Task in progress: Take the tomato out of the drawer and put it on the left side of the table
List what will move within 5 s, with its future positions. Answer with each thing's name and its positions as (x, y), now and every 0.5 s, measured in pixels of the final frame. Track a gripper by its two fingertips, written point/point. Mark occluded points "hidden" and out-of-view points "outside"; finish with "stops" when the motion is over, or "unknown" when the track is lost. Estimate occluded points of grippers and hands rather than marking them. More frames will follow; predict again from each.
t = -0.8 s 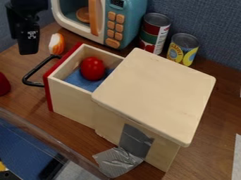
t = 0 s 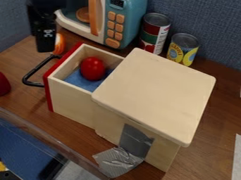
red tomato: (93, 69) (93, 69) (93, 69) (93, 69) (93, 69) (93, 69) (88, 70) (85, 71) stops
black robot gripper: (46, 51)/(47, 38) (60, 59)/(61, 45) (73, 67)/(75, 52) (84, 67)/(85, 52) (94, 66)/(95, 52) (101, 68)/(101, 53) (96, 71)/(97, 56) (95, 65)/(95, 51) (88, 73)/(90, 57) (80, 81)/(84, 65) (81, 81)/(85, 67)

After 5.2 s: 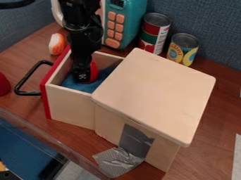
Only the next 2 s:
red tomato: (86, 71) (79, 57) (73, 42) (60, 31) (21, 35)
wooden drawer with red front: (77, 87) (77, 84) (77, 82) (77, 80) (77, 80)
black robot gripper: (82, 81)/(85, 68) (74, 67)/(78, 54) (66, 54)/(71, 40) (53, 43)/(58, 30) (17, 46)/(22, 34)

